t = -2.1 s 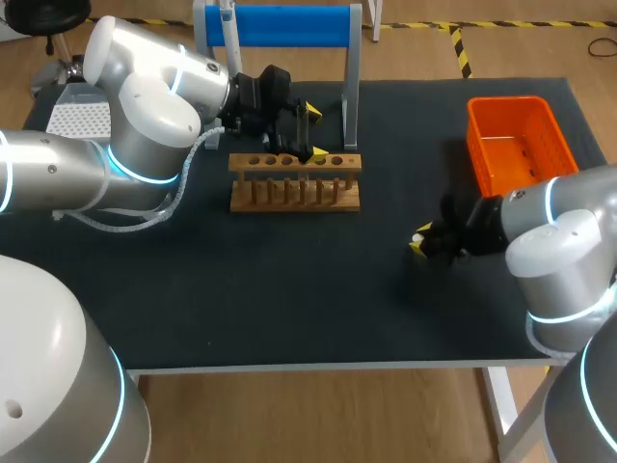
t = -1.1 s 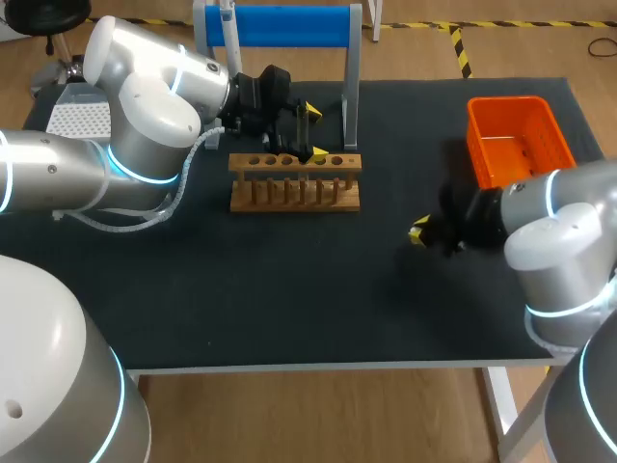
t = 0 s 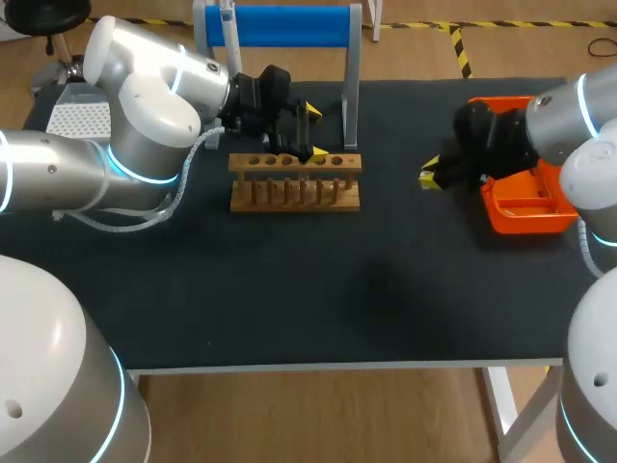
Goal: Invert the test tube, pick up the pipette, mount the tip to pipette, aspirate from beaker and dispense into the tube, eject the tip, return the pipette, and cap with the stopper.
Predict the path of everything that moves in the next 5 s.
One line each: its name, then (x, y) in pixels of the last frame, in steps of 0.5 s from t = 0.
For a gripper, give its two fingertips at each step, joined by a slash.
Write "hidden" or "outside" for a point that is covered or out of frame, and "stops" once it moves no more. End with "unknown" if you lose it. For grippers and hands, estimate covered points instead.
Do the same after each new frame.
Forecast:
small white stopper: (426, 177) (406, 147) (373, 118) (339, 97) (319, 93) (309, 95) (303, 97) (303, 102) stops
robot's right gripper: (420, 182)/(422, 175) (401, 153)/(403, 146) (365, 124)/(366, 117) (331, 101)/(332, 95) (312, 98)/(313, 92) (301, 100)/(302, 93) (296, 101)/(297, 95) (295, 109)/(295, 103) (295, 110)/(296, 104) (297, 114)/(298, 108) (306, 125)/(310, 99)

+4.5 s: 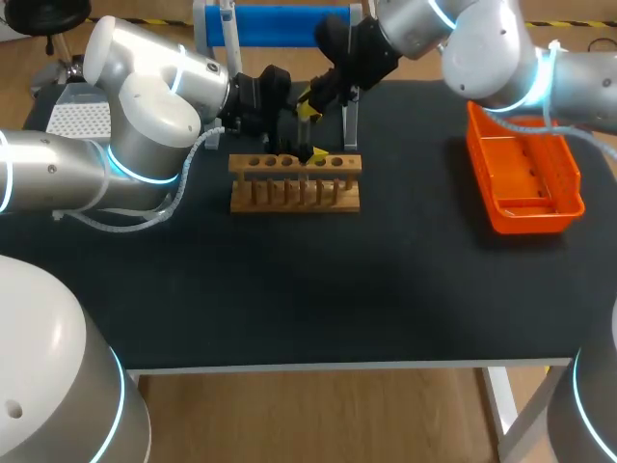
robot's right gripper: (297, 114)/(298, 108) (306, 125)/(310, 99) (322, 130)/(324, 93) (327, 109)/(325, 94) (318, 95)/(318, 95) (308, 98)/(308, 98) (302, 101)/(302, 101) (300, 111)/(300, 111) (301, 110)/(301, 110) (300, 99)/(300, 99) (296, 101)/(296, 101)

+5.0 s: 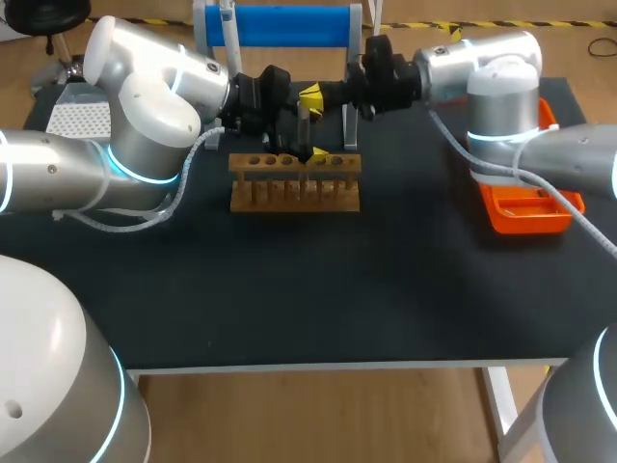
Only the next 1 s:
robot's right gripper: (296, 101)/(296, 101) (296, 102)/(296, 102) (310, 86)/(308, 80)

